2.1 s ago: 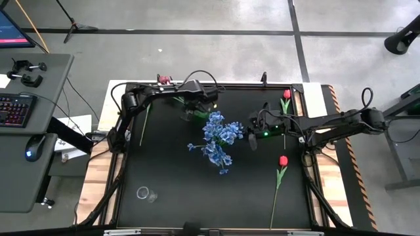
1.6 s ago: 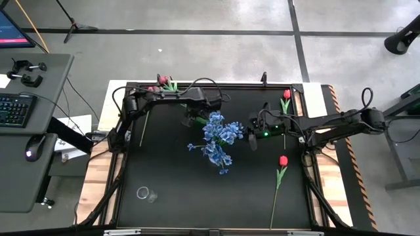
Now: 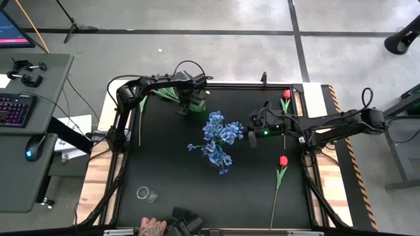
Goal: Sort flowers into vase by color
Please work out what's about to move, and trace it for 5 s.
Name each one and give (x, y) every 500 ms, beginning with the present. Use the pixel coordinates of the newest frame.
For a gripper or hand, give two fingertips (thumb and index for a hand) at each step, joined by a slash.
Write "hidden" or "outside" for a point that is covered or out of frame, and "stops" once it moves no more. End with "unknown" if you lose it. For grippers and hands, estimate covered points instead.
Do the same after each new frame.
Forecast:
left gripper: (190, 107)/(200, 99) (190, 106)/(199, 98) (192, 108)/(201, 100) (194, 104)/(203, 97) (182, 96)/(191, 88) (172, 96)/(181, 88) (176, 102)/(185, 92) (178, 104)/(187, 95) (178, 104)/(186, 96) (179, 102)/(183, 97) (179, 100)/(181, 98)
right gripper: (241, 130)/(241, 127) (238, 128)/(238, 125) (238, 129)/(238, 127) (238, 129)/(238, 127) (238, 129)/(238, 127) (238, 129)/(238, 127) (238, 129)/(238, 127) (237, 128)/(237, 125) (230, 107)/(230, 105) (215, 82)/(215, 79) (202, 91)/(203, 86)
hand on the left: (165, 222)/(154, 219) (167, 216)/(154, 218) (171, 218)/(156, 225) (170, 219)/(157, 226) (150, 220)/(138, 224) (143, 216)/(130, 216) (158, 207)/(141, 208) (159, 205)/(143, 206) (158, 209)/(145, 207) (158, 214)/(146, 210) (159, 216)/(147, 212)

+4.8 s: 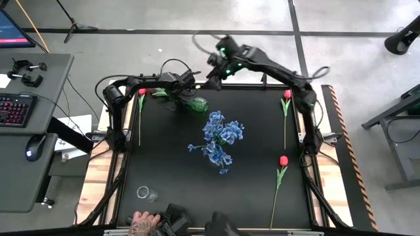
green glass vase: (196, 104) (196, 104) (196, 104) (196, 104) (196, 104) (198, 105) (215, 104) (221, 105) (224, 108) stops
bunch of dark pink tulips: (169, 93) (169, 93) (169, 93) (169, 93) (170, 94) (172, 92) (180, 90) (181, 90) (187, 94) stops
left gripper: (179, 100)/(181, 98) (179, 100)/(181, 98) (179, 100)/(181, 98) (180, 100)/(182, 98) (181, 100)/(183, 98) (181, 98)/(183, 95) (188, 95)/(190, 92) (189, 95)/(191, 92) (194, 99)/(196, 96) stops
right gripper: (204, 87)/(205, 83) (199, 98)/(200, 91) (195, 105)/(196, 96) (193, 105)/(195, 97) (191, 106)/(194, 98) (192, 106)/(196, 98) (204, 103)/(207, 96) (209, 104)/(212, 97) (215, 106)/(218, 100) stops
hand on the left: (159, 216)/(146, 212) (160, 215)/(147, 212) (160, 215)/(148, 212) (160, 214)/(147, 211) (160, 213)/(147, 211) (164, 215)/(151, 211) (167, 216)/(154, 212) (169, 216)/(156, 212) (175, 218)/(161, 214) (178, 221)/(164, 216) (178, 221)/(165, 216)
hand on the right: outside outside (212, 234)/(218, 225) (215, 234)/(221, 225) (217, 234)/(224, 226) (215, 234)/(220, 226) (213, 233)/(219, 224) (220, 233)/(226, 224) (233, 235)/(244, 231) outside outside

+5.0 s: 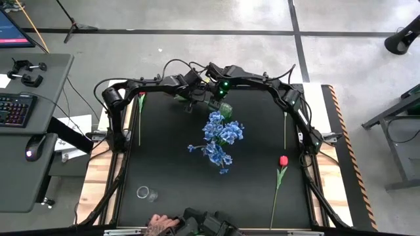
green glass vase: (221, 109) (223, 108) (224, 108) (226, 108) (228, 108) (230, 108) (230, 109) (231, 111) (232, 113) (232, 113) (234, 109)
bunch of dark pink tulips: (189, 96) (190, 96) (192, 96) (192, 96) (192, 96) (193, 96) (194, 98) stops
left gripper: (196, 100)/(198, 98) (197, 100)/(199, 97) (198, 99)/(200, 96) (199, 99)/(201, 96) (199, 99)/(201, 96) (199, 99)/(201, 96) (201, 102)/(203, 99) stops
right gripper: (211, 107)/(215, 100) (214, 100)/(218, 94) (217, 94)/(220, 88) (218, 98)/(222, 92) (219, 103)/(223, 96) (220, 108)/(224, 100) (221, 107)/(226, 100) (222, 106)/(228, 100) (223, 107)/(229, 101) (224, 114)/(228, 106) (225, 112)/(227, 103)
hand on the left: (178, 221)/(165, 216) (179, 220)/(165, 216) (179, 220)/(165, 216) (180, 219)/(166, 215) (181, 219)/(167, 215) (182, 219)/(168, 215) (184, 221)/(171, 217) (186, 224)/(173, 219) stops

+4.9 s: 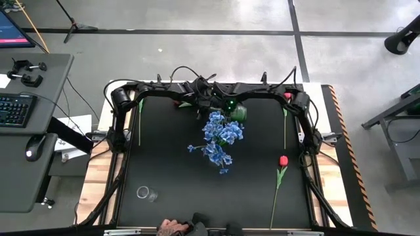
green glass vase: (235, 112) (229, 99) (217, 94) (211, 101) (209, 103) (209, 104) (209, 104) (212, 102) (216, 97) (215, 97) (199, 98)
bunch of dark pink tulips: (196, 102) (191, 87) (181, 80) (179, 84) (179, 87) (178, 92) (177, 97) (179, 93) (183, 86) (193, 69) (184, 69)
left gripper: (203, 106)/(205, 104) (201, 94)/(203, 91) (193, 89)/(195, 86) (194, 96)/(196, 93) (196, 101)/(198, 96) (199, 107)/(201, 97) (199, 111)/(202, 97) (200, 109)/(203, 95) (192, 107)/(193, 97) (182, 92)/(180, 84) (182, 93)/(178, 85)
right gripper: (226, 115)/(228, 106) (221, 100)/(224, 93) (210, 95)/(214, 88) (204, 101)/(209, 94) (203, 104)/(208, 97) (203, 105)/(207, 98) (203, 105)/(207, 98) (205, 103)/(210, 96) (207, 98)/(211, 90) (207, 94)/(211, 88) (191, 95)/(194, 89)
hand on the left: (188, 226)/(175, 220) (186, 225)/(173, 220) (171, 232)/(161, 227) outside outside outside outside outside outside outside outside

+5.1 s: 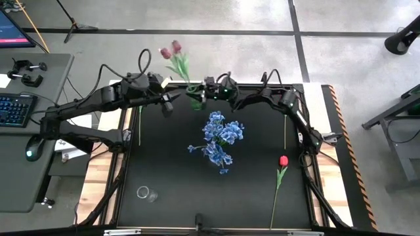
green glass vase: (196, 98) (191, 100) (186, 102) stops
bunch of dark pink tulips: (181, 69) (177, 72) (172, 75) (171, 77) (174, 80) stops
left gripper: (182, 94)/(178, 87) (178, 99)/(175, 91) (174, 104)/(171, 96) (172, 108)/(169, 99) (171, 106)/(169, 97) (168, 102)/(167, 92) (164, 111)/(163, 102) (160, 120)/(159, 111) (159, 128)/(157, 119) (158, 116)/(159, 109) (149, 109)/(155, 105)
right gripper: (187, 95)/(190, 89) (184, 99)/(188, 92) (181, 103)/(186, 95) (180, 107)/(186, 97) (180, 113)/(188, 95) (184, 112)/(187, 93) (193, 107)/(196, 90) (202, 103)/(205, 87) (209, 99)/(212, 85) stops

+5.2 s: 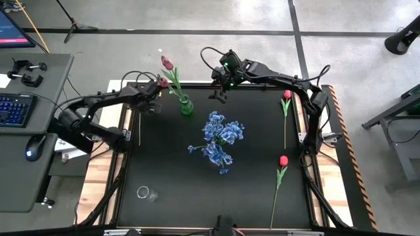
red tulip: (140, 115) (140, 115) (141, 115) (142, 114) (143, 114) (145, 112) (146, 103) (133, 83) (119, 85) (132, 123) (139, 146)
left gripper: (145, 109)/(154, 106) (138, 108)/(148, 107) (139, 108)/(146, 107) (140, 108)/(145, 107) (141, 107)/(144, 107) (144, 106)/(146, 106) (146, 98)/(149, 98) (134, 88)/(135, 86) (120, 88)/(121, 85) (130, 127)/(132, 124) (138, 149)/(140, 147)
right gripper: (209, 98)/(211, 85) (209, 98)/(211, 85) (210, 99)/(212, 85) (211, 100)/(213, 86) (211, 100)/(214, 87) (211, 100)/(214, 87) (211, 100)/(214, 87) (211, 101)/(213, 88) (208, 108)/(209, 95) (201, 123)/(201, 108) (207, 116)/(208, 103)

